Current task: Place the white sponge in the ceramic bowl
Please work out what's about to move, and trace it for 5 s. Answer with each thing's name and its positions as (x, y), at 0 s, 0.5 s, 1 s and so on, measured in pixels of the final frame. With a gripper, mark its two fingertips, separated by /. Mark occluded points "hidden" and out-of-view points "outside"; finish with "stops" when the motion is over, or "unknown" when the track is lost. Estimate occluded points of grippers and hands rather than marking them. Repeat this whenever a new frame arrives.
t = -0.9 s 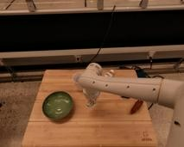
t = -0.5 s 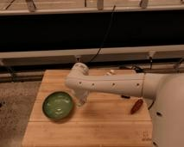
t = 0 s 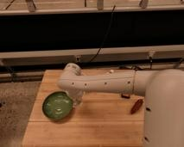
white sponge: (77, 103) (74, 103) (71, 103) (70, 103) (70, 102) (69, 102) (69, 102) (69, 101) stops
robot's right gripper: (78, 102)/(77, 102) (73, 102)/(71, 102) (71, 101)/(70, 101) (70, 101)/(69, 101) (70, 100)/(69, 100) (70, 100)/(69, 100) (70, 100)/(68, 100) (71, 100)/(66, 100) (71, 99)/(66, 100) (73, 99)/(65, 100) (73, 99)/(64, 100)

